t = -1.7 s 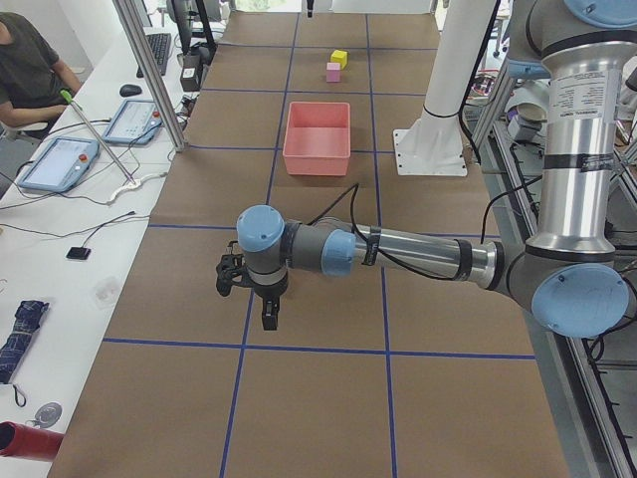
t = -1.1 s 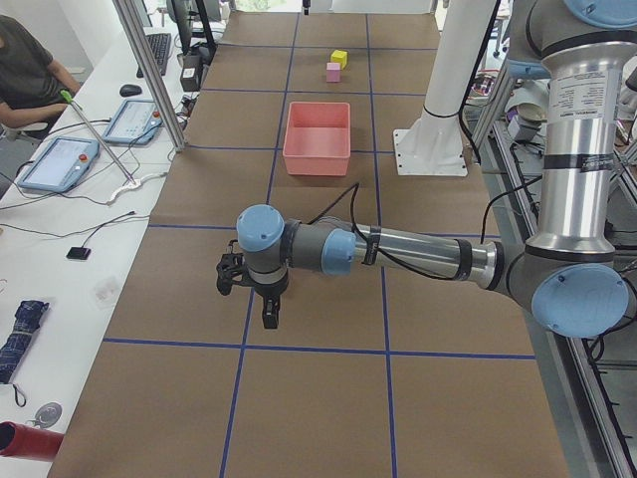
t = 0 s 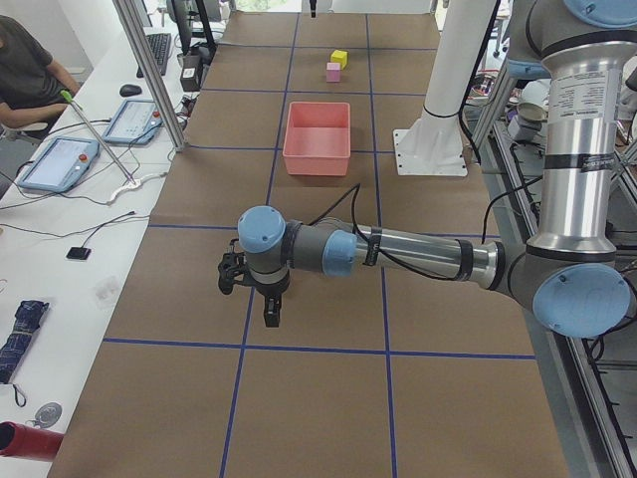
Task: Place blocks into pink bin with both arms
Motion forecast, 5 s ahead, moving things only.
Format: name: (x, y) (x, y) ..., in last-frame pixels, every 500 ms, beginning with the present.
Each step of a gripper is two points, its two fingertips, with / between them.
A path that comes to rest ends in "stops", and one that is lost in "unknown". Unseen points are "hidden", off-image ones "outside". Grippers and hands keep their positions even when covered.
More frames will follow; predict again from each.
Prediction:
yellow block: (339, 59) (339, 59) (339, 59) (339, 59) (339, 59) (339, 59) (339, 59) (328, 58) (317, 57) (316, 70) (323, 95)
robot's left gripper: (275, 321)/(278, 287) (276, 319)/(279, 285) (276, 320)/(279, 286) (273, 318)/(277, 285) (271, 313)/(277, 280) (272, 315)/(278, 282) (272, 311)/(277, 279) (277, 286)/(283, 257) (286, 274)/(298, 248) (294, 264)/(309, 240) (298, 255)/(316, 235)
robot's right gripper: (314, 17)/(314, 9) (320, 26)/(318, 18) (324, 40)/(325, 32) (331, 51)/(333, 44) (335, 57)/(339, 49) (337, 60)/(340, 53) (338, 61)/(340, 55) (327, 53)/(329, 49) (310, 47)/(313, 44) (314, 71)/(319, 67) (320, 97)/(326, 92)

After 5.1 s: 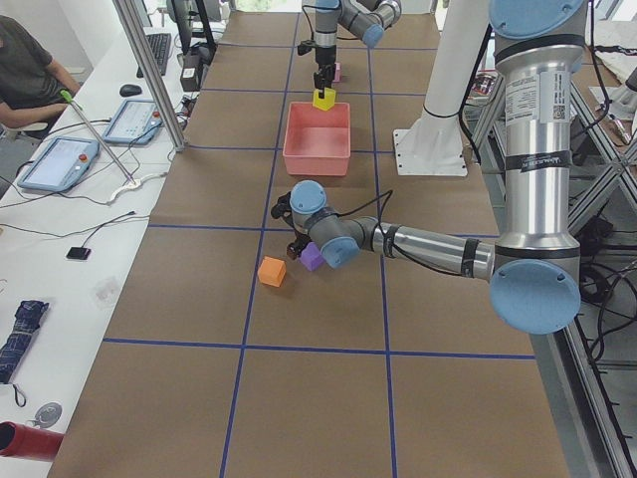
yellow block: (324, 99) (326, 116) (327, 127) (327, 127) (327, 127) (327, 127) hidden hidden hidden (327, 127) (327, 127)
purple block: (313, 257) (313, 257) (313, 257) (313, 256) (314, 255) hidden hidden (328, 126) (332, 134) (336, 142) (336, 142)
robot's left gripper: (298, 254)/(318, 235) (298, 257)/(319, 241) (301, 259)/(323, 243) (300, 262)/(321, 247) (306, 254)/(319, 243) (308, 197)/(315, 184) (318, 136)/(322, 122) (328, 129)/(330, 117) (328, 135)/(332, 121) stops
robot's right gripper: (322, 100)/(328, 95) (325, 111)/(332, 104) (324, 109)/(332, 100) (317, 93)/(326, 84) (314, 74)/(320, 64) (321, 58)/(323, 48) (330, 57)/(329, 48) (326, 62)/(326, 55) (329, 72)/(329, 64) stops

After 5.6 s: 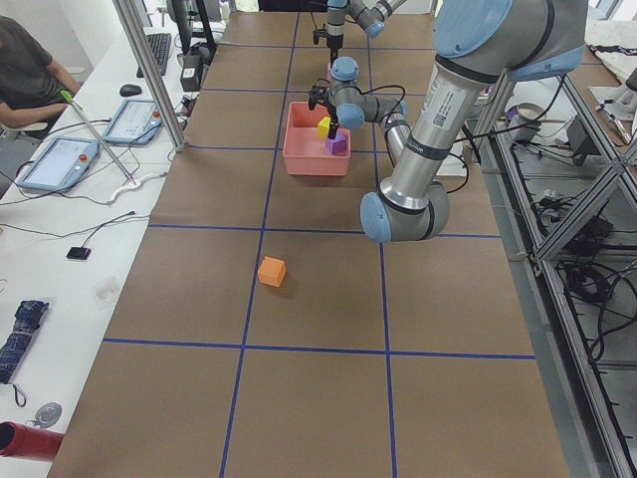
pink block: hidden hidden hidden (314, 83) (315, 100) (314, 114) (312, 123) (308, 130) (304, 138) stops
orange block: (272, 271) (272, 271) (272, 271) (272, 271) (272, 271) (272, 271) (272, 271) (272, 271) (272, 271) (274, 247) (277, 202)
robot's left gripper: (331, 139)/(336, 119) (326, 138)/(331, 118) (314, 164)/(324, 145) (284, 193)/(299, 174) (257, 226)/(275, 207) (254, 250)/(271, 229) (259, 266)/(273, 243) (260, 274)/(273, 251) (267, 277)/(279, 254) (266, 277)/(278, 256) (272, 215)/(277, 201)
robot's right gripper: (333, 75)/(333, 66) (332, 74)/(332, 69) (317, 73)/(318, 68) (310, 86)/(313, 82) (313, 105)/(316, 100) (312, 119)/(315, 114) (309, 125)/(313, 119) (306, 127)/(312, 117) (304, 119)/(310, 110) (304, 99)/(309, 91) (305, 71)/(308, 63)

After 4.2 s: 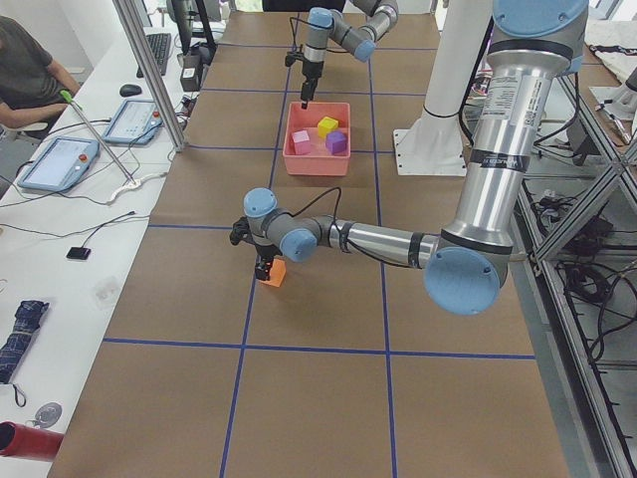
orange block: (272, 271) (275, 226) (282, 189) (294, 171) (307, 152) stops
robot's left gripper: (267, 278)/(279, 256) (267, 259)/(274, 245) (287, 173)/(290, 158) (316, 138)/(316, 125) (311, 147)/(312, 124) (303, 193)/(309, 170) (297, 267)/(309, 241) (294, 322)/(302, 290) (287, 322)/(291, 289) (288, 323)/(296, 290) (293, 324)/(300, 290)
robot's right gripper: (304, 110)/(310, 101) (304, 86)/(308, 78) (306, 60)/(307, 51) (308, 51)/(308, 41) (309, 48)/(309, 38) (312, 33)/(311, 24) (321, 18)/(321, 11) (327, 13)/(326, 6) stops

